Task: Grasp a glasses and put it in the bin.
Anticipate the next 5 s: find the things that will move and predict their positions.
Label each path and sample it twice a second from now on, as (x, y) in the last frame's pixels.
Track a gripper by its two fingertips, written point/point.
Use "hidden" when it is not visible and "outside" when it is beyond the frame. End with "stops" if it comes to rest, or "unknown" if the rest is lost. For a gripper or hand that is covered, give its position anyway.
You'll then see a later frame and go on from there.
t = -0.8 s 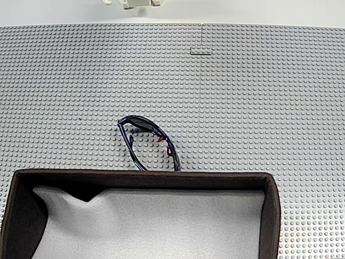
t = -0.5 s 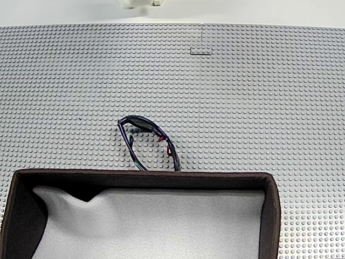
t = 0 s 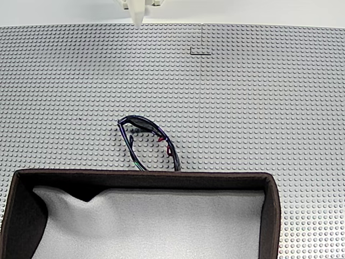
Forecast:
black sunglasses with pink accents: (151, 149) (151, 149) (151, 149) (151, 149) (152, 151) (151, 107) (136, 105) (116, 158) (120, 196) (123, 233) (125, 255)
white robot gripper: (138, 26)/(138, 29) (135, 63)/(135, 60) (132, 100)/(133, 91) (139, 120)/(139, 107) (140, 137)/(139, 129) (134, 94)/(134, 91) (124, 92)/(126, 90) (114, 118)/(119, 115) (116, 95)/(119, 94) (118, 72)/(119, 73) (119, 57)/(120, 60)

